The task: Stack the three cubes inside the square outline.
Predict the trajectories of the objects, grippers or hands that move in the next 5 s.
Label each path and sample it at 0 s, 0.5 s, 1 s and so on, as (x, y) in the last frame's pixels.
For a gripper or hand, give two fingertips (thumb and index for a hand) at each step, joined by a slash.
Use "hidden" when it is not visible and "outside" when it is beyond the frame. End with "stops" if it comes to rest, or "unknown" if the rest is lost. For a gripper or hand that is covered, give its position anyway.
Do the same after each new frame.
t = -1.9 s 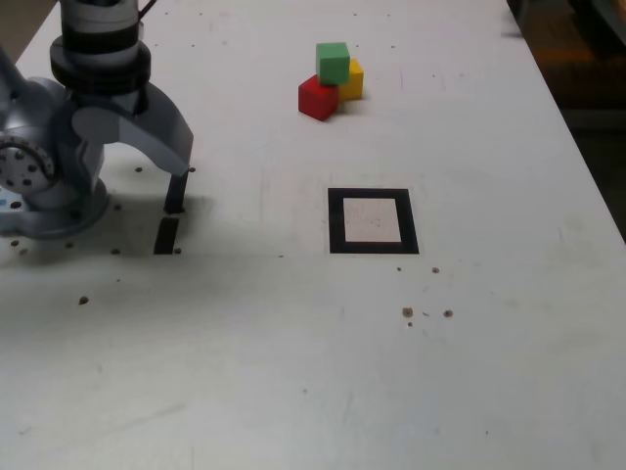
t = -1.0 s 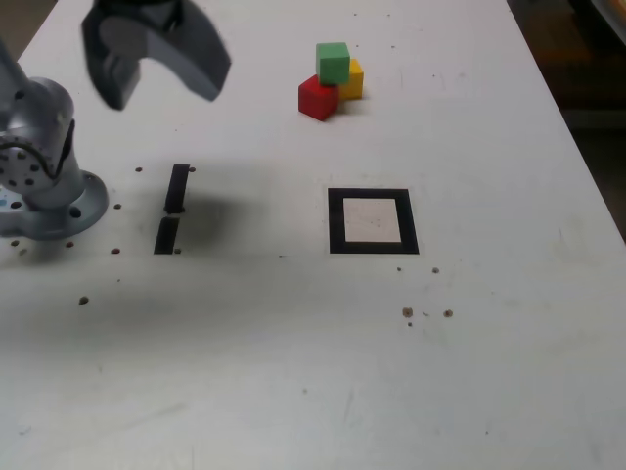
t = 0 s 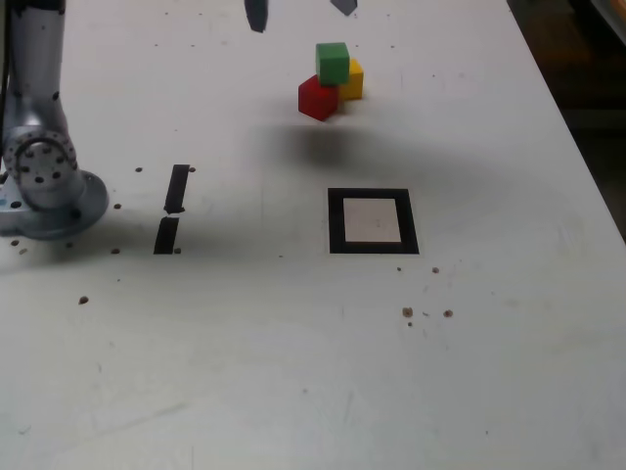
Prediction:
green cube: (333, 64) (333, 64) (332, 64) (332, 65) (350, 56) (404, 108) (404, 129) (402, 135) stops
gripper: (340, 41)/(264, 24) (352, 75)/(286, 62) (356, 79)/(301, 68) (339, 79)/(313, 75) (343, 76)/(328, 74) (402, 118)/(387, 115) (425, 146)/(388, 136) (448, 129)/(377, 111) (351, 81)/(286, 53) (339, 104)/(285, 67) (321, 112)/(272, 76)

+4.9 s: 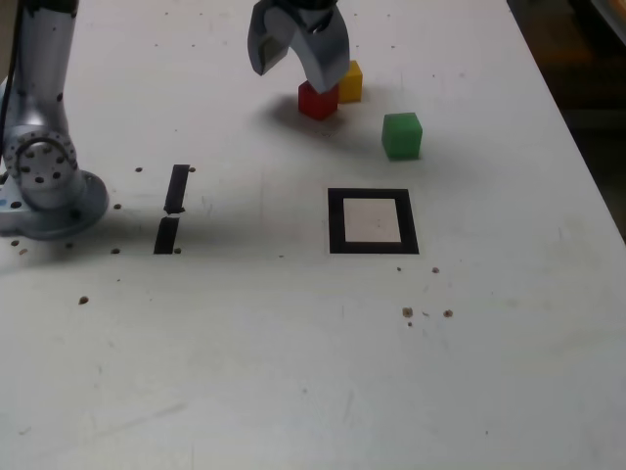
red cube: (318, 98) (316, 98) (311, 97) (306, 99) (335, 131) (367, 174) (373, 199) (378, 206) (382, 210) stops
gripper: (323, 108)/(274, 72) (317, 131)/(273, 99) (310, 117)/(286, 101) (290, 100)/(277, 92) (346, 163)/(331, 157) (363, 192)/(348, 191) (364, 219)/(349, 217) (371, 232)/(348, 228) (427, 228)/(346, 214) (405, 168)/(320, 154) (385, 42)/(311, 44)

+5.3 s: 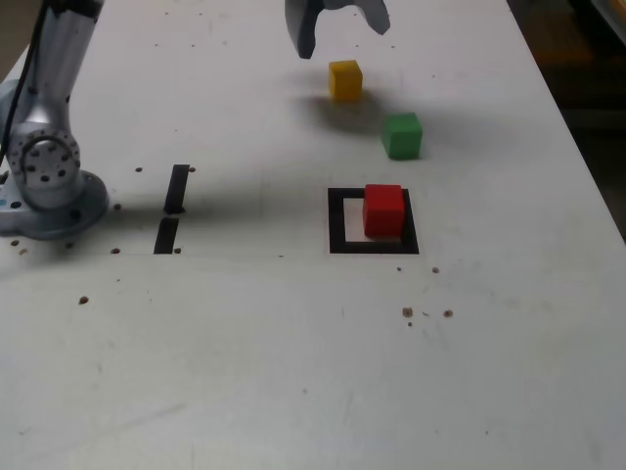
yellow cube: (345, 81) (345, 81) (344, 82) (345, 78) (365, 71) (379, 146) (379, 175) (388, 184) (399, 187) stops
gripper: (370, 57)/(305, 51) (362, 89)/(308, 80) (351, 93)/(320, 88) (350, 94)/(332, 92) (367, 66)/(346, 64) (380, 158)/(358, 154) (376, 188)/(354, 183) (395, 201)/(359, 194) (436, 200)/(364, 186) (432, 188)/(349, 170) (423, 111)/(348, 99)

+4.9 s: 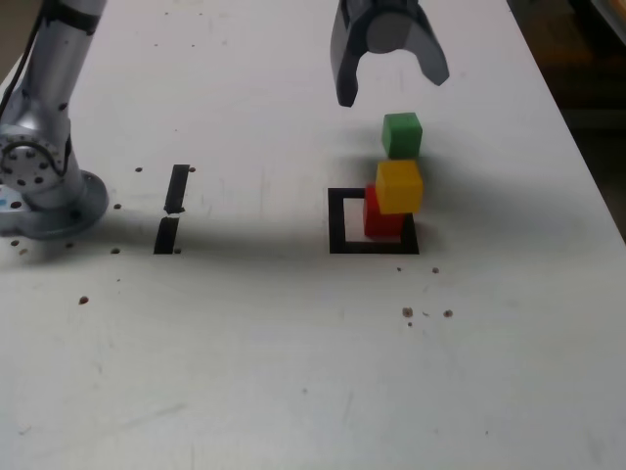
green cube: (402, 136) (402, 136) (397, 136) (412, 63) (404, 112) (400, 153) (410, 158) (459, 181) (567, 233) (610, 254) (610, 254)
yellow cube: (399, 187) (399, 187) (399, 187) (399, 187) (399, 187) (399, 187) (400, 187) (414, 194) (447, 211) (461, 218) (460, 218)
gripper: (428, 109)/(349, 98) (420, 146)/(363, 132) (399, 151)/(376, 146) (407, 84)/(388, 83) (412, 141)/(391, 139) (391, 169)/(371, 165) (443, 180)/(371, 167) (459, 163)/(368, 149) (426, 127)/(330, 116) (488, 146)/(388, 126) (474, 207)/(399, 153)

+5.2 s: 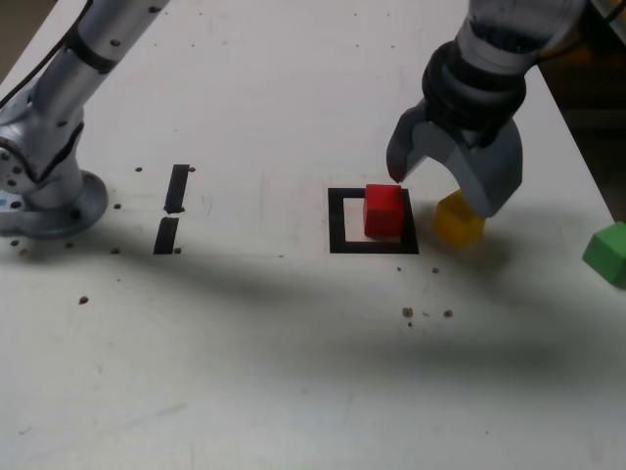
green cube: (610, 254) (610, 254) (610, 254) (610, 254) (610, 254) (464, 188) (316, 122) stops
yellow cube: (460, 218) (459, 218) (460, 218) (461, 218) (459, 218) (458, 218) (451, 200) (419, 138) (392, 151) (379, 163) (379, 179)
human hand: outside outside outside outside (624, 178)/(614, 135) (505, 140)/(484, 115) (385, 101)/(353, 95) outside outside outside outside
gripper: (482, 227)/(412, 170) (480, 241)/(416, 188) (471, 218)/(412, 164) (491, 196)/(428, 142) (487, 235)/(429, 181) (472, 244)/(437, 215) (461, 229)/(442, 214) (413, 141)/(388, 132) (391, 165)/(367, 161) (377, 177)/(354, 171) (381, 196)/(357, 190)

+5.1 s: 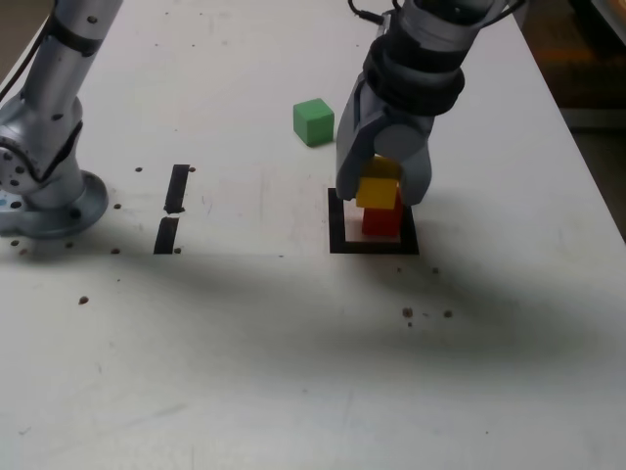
green cube: (314, 122) (314, 122) (314, 122) (314, 122) (314, 122) (310, 117) (304, 109) (298, 102) (340, 98) (375, 103) (384, 136)
gripper: (380, 198)/(354, 191) (414, 204)/(364, 192) (425, 190)/(341, 169) (345, 62)/(260, 57) (345, 105)/(283, 107) (327, 134)/(290, 136) (308, 136)/(292, 137) (293, 121)/(282, 121) (320, 59)/(305, 59) (373, 117)/(356, 115) (378, 148)/(362, 145)

